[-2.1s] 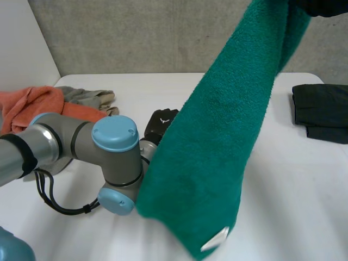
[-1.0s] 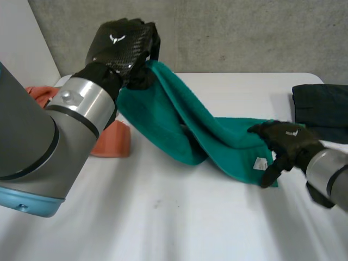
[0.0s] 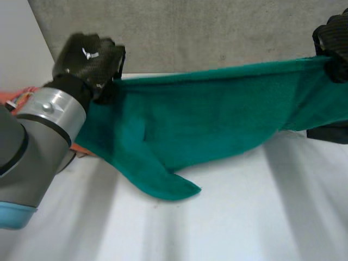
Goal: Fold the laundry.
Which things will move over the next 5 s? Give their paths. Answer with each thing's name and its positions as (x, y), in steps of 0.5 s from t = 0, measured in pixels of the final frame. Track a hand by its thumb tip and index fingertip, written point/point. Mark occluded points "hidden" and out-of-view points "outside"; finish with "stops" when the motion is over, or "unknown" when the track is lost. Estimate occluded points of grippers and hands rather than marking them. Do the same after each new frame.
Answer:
green towel: (207, 117) (218, 90) (213, 67) (207, 126) (204, 128) (207, 138) (214, 149) (219, 142) (219, 142) (258, 152) (228, 153)
left robot hand: (113, 92)/(120, 76) (128, 70)/(133, 54) (122, 72)/(127, 57) (122, 139)/(129, 123) (107, 146)/(114, 128) (99, 150)/(107, 131) (106, 145)/(117, 122) (136, 108)/(153, 76) (129, 129)/(145, 88) (120, 132)/(136, 84) (119, 135)/(135, 84)
right robot hand: (328, 69)/(318, 53) (308, 60)/(300, 46) (308, 68)/(306, 54) (299, 142)/(295, 129) (309, 145)/(303, 132) (327, 147)/(318, 134) (337, 142)/(326, 125) (315, 115)/(306, 92) (321, 169)/(304, 133) outside (175, 169)/(163, 155)

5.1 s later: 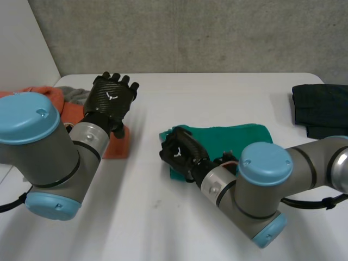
green towel: (219, 153) (220, 153) (225, 155) (227, 155) (224, 157) (220, 159) (219, 162) (219, 162) (216, 160) (216, 149) (252, 102)
left robot hand: (120, 136)/(135, 85) (162, 138)/(181, 87) (179, 158)/(200, 110) (177, 163)/(198, 114) (168, 153)/(188, 101) (173, 158)/(189, 107) (192, 179)/(201, 132) (193, 159)/(210, 109) (203, 151)/(232, 99) (214, 151)/(252, 96) (216, 140)/(255, 81)
right robot hand: (175, 169)/(163, 155) (259, 150)/(245, 108) (293, 163)/(285, 145) (294, 168)/(286, 148) (232, 167)/(223, 153) (211, 169)/(199, 147) (235, 176)/(221, 139) (248, 173)/(229, 129) (239, 178)/(221, 135) (231, 172)/(217, 137) (246, 124)/(235, 103)

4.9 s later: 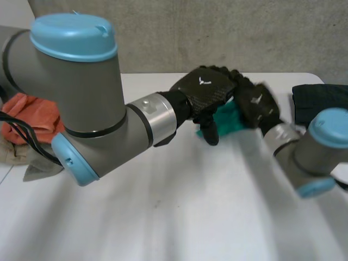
green towel: (231, 114) (337, 55) (334, 93) (333, 101) stops
orange towel: (57, 121) (57, 121) (57, 121) (57, 121) (65, 115) (86, 98) (183, 147) (209, 166) (209, 166) (213, 130) (204, 129)
left robot hand: (213, 144)/(251, 87) (228, 126)/(272, 58) (233, 135)/(279, 68) (212, 94)/(244, 17) (98, 80)/(106, 33) (101, 76)/(109, 51) (194, 132)/(216, 85) (198, 136)/(217, 93) (185, 140)/(195, 125) (156, 82)/(163, 66) (147, 102)/(156, 82)
right robot hand: (246, 124)/(235, 103) outside outside outside (339, 96)/(330, 42) (322, 117)/(306, 74) (316, 116)/(309, 63) (296, 162)/(286, 111) (264, 216)/(242, 170) (289, 119)/(274, 86) (292, 94)/(281, 73)

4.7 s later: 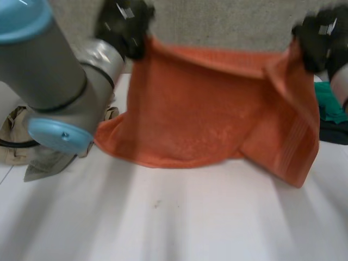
orange towel: (215, 111) (197, 140) (188, 155) (179, 146) (188, 153) (196, 160) (204, 167) (203, 172) (205, 155) (209, 132) (210, 112)
left robot hand: (142, 53)/(149, 34) (151, 134)/(160, 113) (150, 169)/(162, 142) (174, 98)/(184, 73) (172, 143)/(185, 109) (170, 189)/(187, 144) (169, 234)/(188, 179) (168, 190)/(198, 155) (144, 141)/(168, 114) (114, 90)/(128, 68) (92, 59)/(99, 41)
right robot hand: (306, 64)/(295, 38) (282, 114)/(273, 97) (271, 165)/(257, 119) (228, 154)/(233, 108) (248, 144)/(249, 108) (268, 133)/(265, 109) (287, 123)/(281, 110) (279, 147)/(272, 134) (294, 123)/(284, 110) (314, 88)/(302, 73) (324, 67)/(312, 51)

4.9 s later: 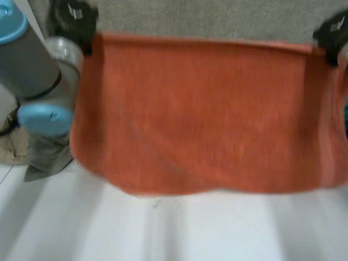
orange towel: (212, 114) (202, 103) (207, 145) (219, 165) (222, 154) (220, 151) (226, 152) (246, 159) (227, 157) (208, 156) (193, 156)
left robot hand: (90, 50)/(96, 32) (103, 97)/(108, 79) (100, 183)/(109, 166) (112, 177)/(121, 159) (129, 137)/(139, 113) (135, 135)/(148, 99) (125, 151)/(137, 100) (116, 147)/(129, 92) (120, 143)/(132, 86) (123, 139)/(135, 80) (136, 135)/(148, 75)
right robot hand: (330, 60)/(316, 44) (303, 95)/(295, 80) (319, 166)/(308, 153) (327, 167)/(314, 154) (317, 140)/(306, 115) (316, 141)/(306, 105) (330, 154)/(321, 138) (333, 128)/(324, 109) (276, 141)/(266, 124) (219, 155)/(208, 139) (184, 161)/(173, 139)

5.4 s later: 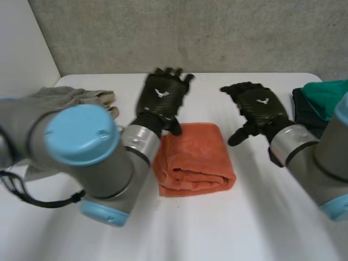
green towel: (333, 101) (333, 101) (333, 101) (333, 101) (333, 101) (333, 101) (333, 105) (334, 108) (334, 109) hidden (334, 109)
orange towel: (194, 160) (193, 161) (189, 162) (185, 158) (206, 131) (316, 37) (328, 81) (329, 95) stops
left robot hand: (177, 133)/(191, 77) (177, 172)/(185, 126) (172, 168)/(189, 117) (189, 156)/(217, 101) (192, 149)/(223, 93) (204, 131)/(241, 67) (208, 139)/(246, 74) (209, 141)/(248, 75) (155, 122)/(180, 61) (72, 100)/(77, 64) (72, 106)/(78, 90)
right robot hand: (231, 143)/(221, 90) (226, 166)/(212, 123) (217, 184)/(195, 140) (206, 194)/(183, 156) (226, 147)/(210, 126) (337, 37)/(338, 19) outside outside outside (280, 130)/(261, 80) (276, 150)/(255, 102)

